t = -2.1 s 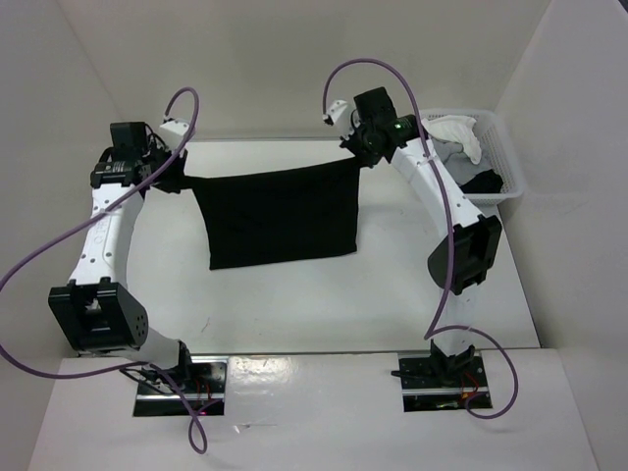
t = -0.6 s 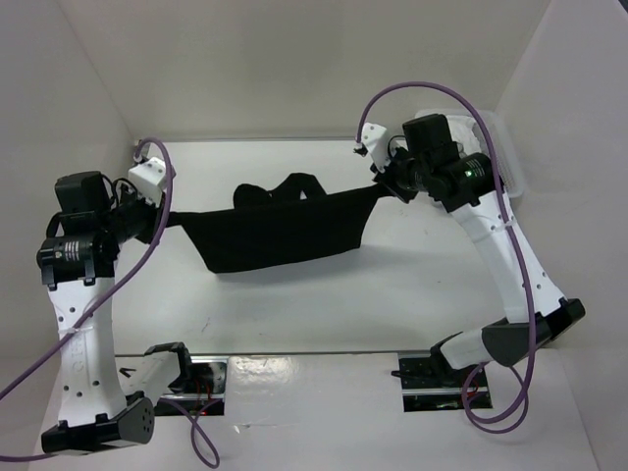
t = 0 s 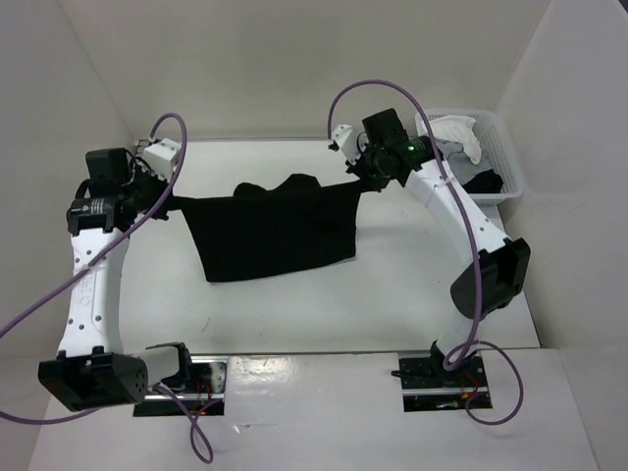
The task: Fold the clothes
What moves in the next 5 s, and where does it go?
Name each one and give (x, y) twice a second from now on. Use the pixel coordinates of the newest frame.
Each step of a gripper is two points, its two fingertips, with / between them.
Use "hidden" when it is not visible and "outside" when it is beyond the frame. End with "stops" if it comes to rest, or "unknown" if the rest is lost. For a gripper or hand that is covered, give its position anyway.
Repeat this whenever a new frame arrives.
black garment: (276, 230) (283, 216) (284, 216) (292, 218) (291, 219) (291, 220) (292, 222) (298, 246) (303, 278) stops
robot's left gripper: (174, 200)/(174, 200) (184, 191)/(184, 191) (190, 180)/(194, 182) (176, 165)/(205, 171) (198, 217)/(221, 224) (234, 230)/(248, 235) (235, 240)/(242, 242) (243, 261)/(243, 261) (243, 291)/(244, 291) (236, 237)/(248, 245) (244, 250)/(248, 252)
robot's right gripper: (371, 180)/(371, 180) (366, 153)/(366, 153) (361, 156)/(361, 156) (353, 147)/(364, 137) (354, 226)/(371, 208) (339, 222)/(358, 204) (343, 230)/(354, 220) (357, 251)/(358, 250) (369, 291)/(369, 290) (354, 257)/(365, 238) (346, 255)/(346, 255)

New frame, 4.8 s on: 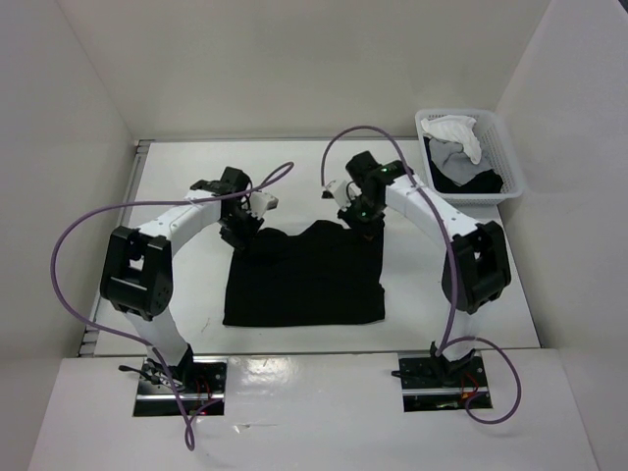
robot's left gripper: (244, 251)/(247, 254) (243, 258)/(247, 260) (241, 252)/(247, 256) (239, 250)/(246, 254) (245, 238)/(245, 238) (245, 210)/(245, 210) (236, 215)/(244, 218) (239, 229)/(240, 229) (252, 242)/(252, 242) (256, 224)/(256, 224) (259, 205)/(259, 205)
robot's right gripper: (361, 243)/(361, 243) (341, 276)/(341, 276) (344, 288)/(344, 288) stops

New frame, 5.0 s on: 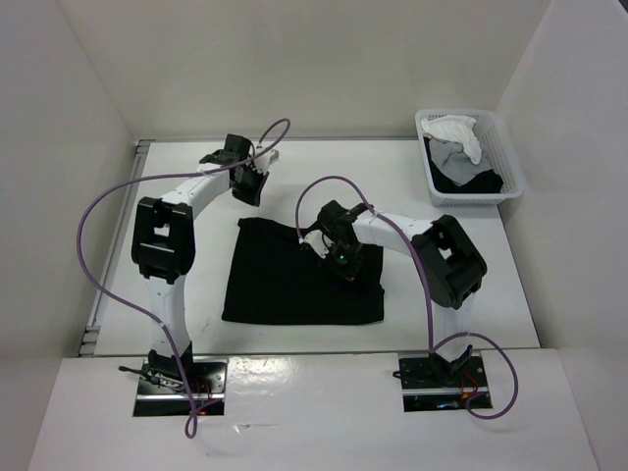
black garment: (302, 277) (302, 277) (302, 277) (302, 277) (302, 277) (301, 274) (301, 273) (304, 272) (307, 271) (309, 269) (311, 266)
robot's left gripper: (259, 205)/(259, 205) (256, 226)/(256, 226) (264, 234)/(264, 234) (269, 236)/(269, 236) (272, 231)/(272, 231) (275, 216)/(275, 216) (275, 198)/(275, 198) (253, 222)/(253, 222) (252, 260)/(252, 260) (252, 267)/(252, 267) (251, 267)/(251, 267)
robot's right gripper: (344, 288)/(344, 288) (345, 288)/(345, 288) (345, 288)/(345, 288) (345, 288)/(345, 288) (345, 287)/(345, 287) (345, 287)/(345, 287) (345, 287)/(345, 287) (346, 285)/(346, 285) (346, 266)/(346, 266) (339, 252)/(339, 252) (341, 247)/(341, 247)

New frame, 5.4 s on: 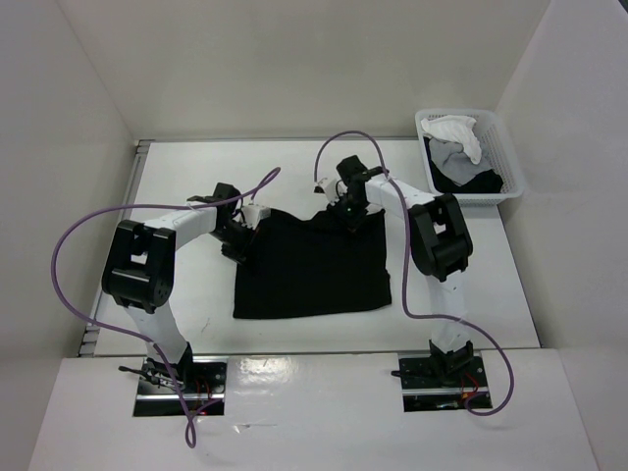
black garment: (313, 264) (320, 257) (321, 254) (321, 254) (321, 254) (321, 253) (321, 252) (322, 248) stops
robot's left gripper: (252, 268)/(252, 268) (252, 270)/(252, 270) (252, 270)/(252, 270) (252, 270)/(252, 270) (252, 270)/(252, 270) (252, 270)/(252, 270) (252, 270)/(252, 270) (252, 270)/(252, 270) (252, 270)/(252, 270) (244, 261)/(244, 261) (235, 247)/(238, 248)
robot's right gripper: (346, 235)/(346, 235) (350, 222)/(350, 222) (349, 219)/(349, 219) (335, 217)/(335, 217) (326, 224)/(326, 224) (326, 227)/(326, 227) (327, 215)/(327, 215) (328, 203)/(328, 203) (327, 172)/(327, 172) (323, 182)/(334, 174) (348, 251)/(366, 234)

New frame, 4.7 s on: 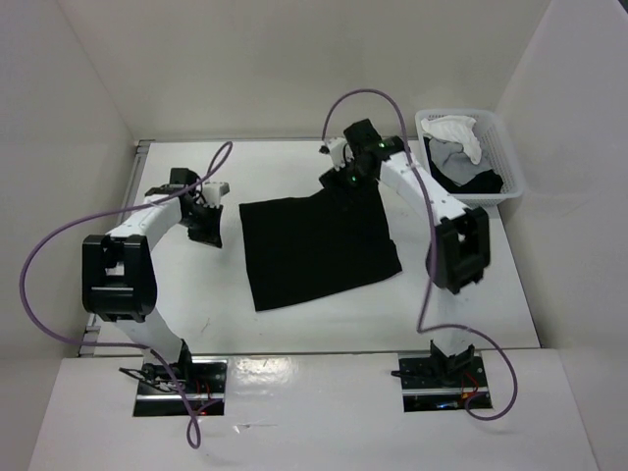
black garment: (320, 245) (320, 245) (318, 238) (311, 227) (305, 218) stops
robot's left gripper: (222, 246)/(222, 246) (249, 241)/(252, 243) (257, 246)/(259, 246) (248, 220)/(251, 220) (237, 212)/(246, 213) (212, 208)/(236, 212) (223, 260)/(238, 261) (228, 263)/(238, 263) (235, 264)/(235, 264) stops
robot's right gripper: (336, 212)/(354, 198) (353, 265)/(371, 249) (349, 261)/(366, 245) (339, 252)/(357, 237) (332, 245)/(350, 231) (345, 231)/(365, 214) (366, 239)/(388, 226) (366, 241)/(387, 228) (364, 246)/(385, 234) (367, 262)/(385, 250) (370, 257)/(388, 249)

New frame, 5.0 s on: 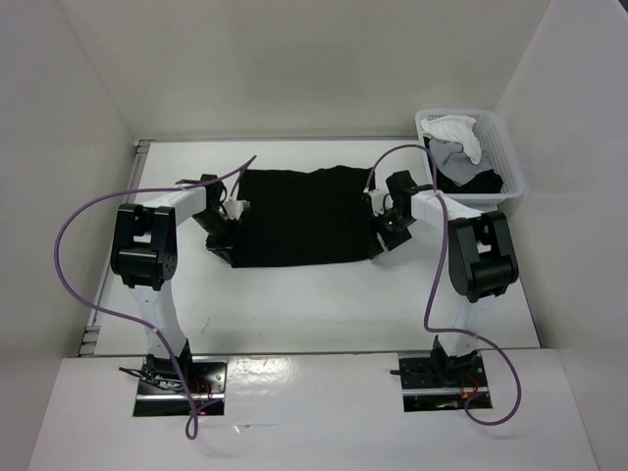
black garment: (305, 217) (305, 217) (305, 217) (304, 213) (303, 207) (309, 206) (298, 225) (296, 256) (297, 259) (299, 241) (303, 242)
robot's left gripper: (236, 264)/(236, 264) (236, 264)/(236, 264) (236, 265)/(236, 265) (237, 266)/(237, 266) (237, 239)/(237, 239) (226, 205)/(226, 205) (195, 200)/(195, 200) (190, 234)/(190, 234) (204, 222)/(204, 222) (217, 198)/(217, 198) (221, 195)/(221, 195)
robot's right gripper: (370, 257)/(388, 249) (368, 254)/(383, 249) (364, 258)/(375, 253) (371, 255)/(371, 255) (373, 222)/(373, 222) (382, 189)/(382, 189) (396, 187)/(396, 187) (397, 222)/(397, 222) (381, 218)/(381, 218) (366, 195)/(366, 195) (363, 181)/(363, 181)

